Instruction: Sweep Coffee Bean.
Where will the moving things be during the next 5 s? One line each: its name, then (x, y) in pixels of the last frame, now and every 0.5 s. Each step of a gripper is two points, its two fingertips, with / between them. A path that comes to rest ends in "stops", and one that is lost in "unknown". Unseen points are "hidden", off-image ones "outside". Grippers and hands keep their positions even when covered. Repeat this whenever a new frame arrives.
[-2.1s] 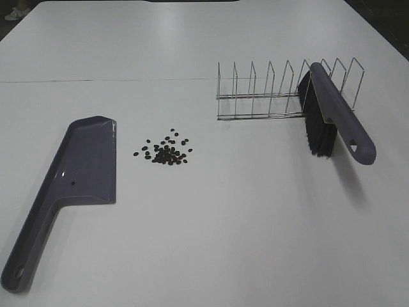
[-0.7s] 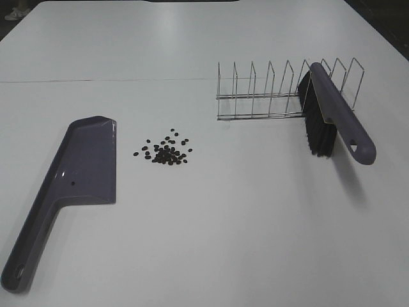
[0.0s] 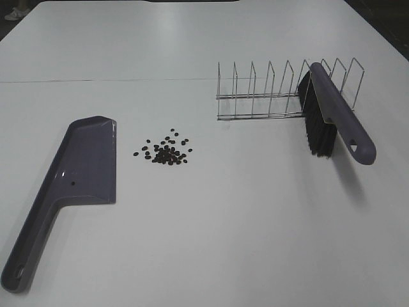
left gripper: outside outside outside outside outside outside outside outside (42, 219)/(0, 230) (53, 224)/(1, 235) (58, 227)/(11, 236)

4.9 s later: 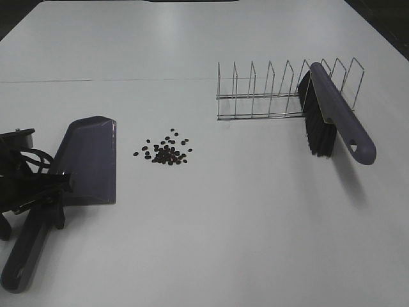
gray dustpan: (67, 191) (61, 188) (59, 189) (51, 179) (53, 174) stops
gray brush with black bristles: (333, 113) (333, 113) (333, 113) (333, 113) (333, 113) (333, 113) (333, 113) (333, 113) (334, 113) (338, 114) (345, 105)
left gripper: (61, 228)/(6, 240) (49, 224)/(21, 227) (42, 226)/(14, 225) (17, 218)/(0, 212) (20, 210)/(0, 204) (22, 208)/(0, 202) (22, 208)/(0, 202) (22, 208)/(0, 202) (22, 208)/(0, 202) (22, 208)/(0, 202) (18, 209)/(0, 203)
right gripper: outside outside outside outside outside outside outside outside (321, 94)/(364, 91) (322, 107)/(350, 102) (328, 103)/(351, 95)

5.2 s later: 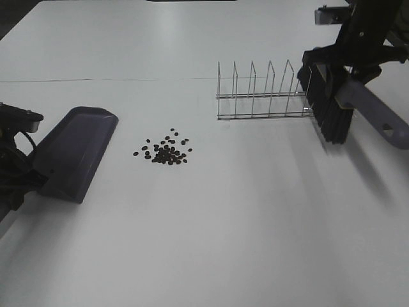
gray dustpan: (51, 173) (53, 166) (60, 160) (71, 164) (81, 169) (87, 172) (87, 174) (88, 175) (88, 175) (83, 164) (78, 155)
gray brush with black bristles: (348, 100) (362, 85) (349, 112) (303, 123) (258, 134) (211, 144) (164, 154) (135, 153) (150, 116) (191, 86) (252, 94)
pile of coffee beans: (166, 152) (166, 152) (166, 152) (166, 152) (166, 152) (152, 155) (121, 164) (100, 170) (98, 169) (91, 159) (86, 150)
left gripper: (15, 210)/(0, 203) (17, 200)/(0, 192) (24, 191)/(4, 182) (34, 195)/(15, 186) (45, 200)/(25, 189) (52, 203)/(32, 192) (54, 206)/(34, 195) (56, 208)/(35, 196) (56, 208)/(35, 196) (53, 200)/(29, 190) (50, 191)/(26, 183)
right gripper: (331, 98)/(355, 89) (349, 85)/(375, 73) (335, 112)/(360, 99) (286, 122)/(309, 110) (237, 133)/(258, 121) (190, 141)/(211, 131) (147, 146)/(170, 139) (121, 143)/(146, 137) (137, 111)/(163, 102) (175, 84)/(200, 72) (236, 93)/(261, 80)

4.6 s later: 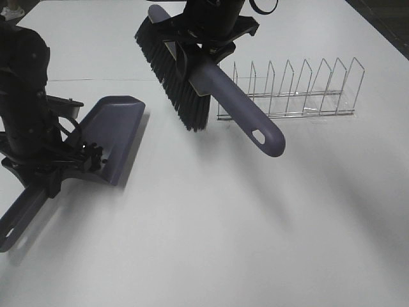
gray dustpan: (82, 162) (77, 153) (72, 144) (67, 136) (70, 137) (74, 138) stops
gray brush with black bristles: (200, 80) (265, 97) (330, 115) (390, 131) (380, 128) (371, 125) (360, 118) (353, 108) (350, 101) (350, 103) (350, 106)
pile of coffee beans: (89, 157) (85, 148) (81, 139) (77, 130) (81, 131) (85, 132) (87, 134) stops
left gripper: (52, 198)/(28, 189) (49, 190)/(25, 182) (47, 182)/(22, 175) (45, 175)/(19, 169) (49, 176)/(23, 170) (53, 177)/(27, 171) (55, 179)/(29, 173) (54, 180)/(28, 174) (56, 180)/(30, 174) stops
right gripper: (183, 79)/(208, 66) (249, 97)/(275, 84) (316, 116)/(341, 102) (378, 133)/(403, 118) (366, 127)/(390, 114) (354, 122)/(377, 111) (344, 114)/(366, 105) (336, 106)/(359, 98) (331, 95)/(355, 88) (327, 77)/(358, 71) outside

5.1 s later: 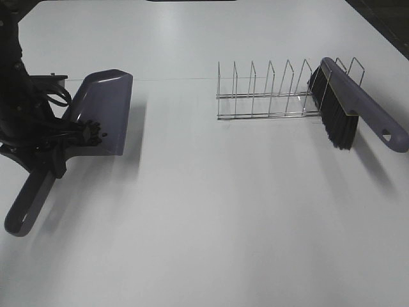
gray dustpan: (77, 139) (87, 163) (94, 160) stops
pile of coffee beans: (88, 133) (95, 158) (101, 154) stops
left gripper: (59, 178)/(34, 174) (68, 199)/(43, 196) (77, 195)/(53, 192) (94, 186)/(45, 187) (82, 166)/(29, 166) (51, 144)/(14, 144) (25, 124)/(0, 124) outside outside outside outside

